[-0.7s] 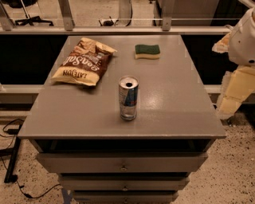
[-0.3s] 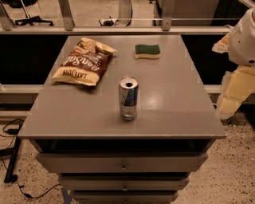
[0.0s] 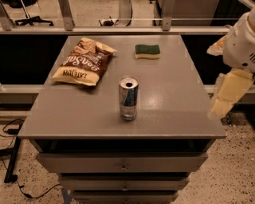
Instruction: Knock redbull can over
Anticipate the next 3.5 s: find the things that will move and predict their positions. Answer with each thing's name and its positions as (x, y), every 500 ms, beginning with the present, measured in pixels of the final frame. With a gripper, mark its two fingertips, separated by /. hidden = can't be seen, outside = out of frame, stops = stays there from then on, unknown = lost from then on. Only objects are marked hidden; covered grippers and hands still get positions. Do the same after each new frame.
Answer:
red bull can: (129, 98) (129, 98) (128, 98) (128, 97) (128, 97) (125, 89) (123, 81) (124, 77)
robot gripper: (212, 116)/(208, 52) (173, 118)/(178, 63) (151, 115)/(162, 66) (139, 109)/(151, 64) (126, 102)/(141, 63) (126, 86)/(144, 52) (131, 78)/(150, 46) (135, 77)/(154, 45)

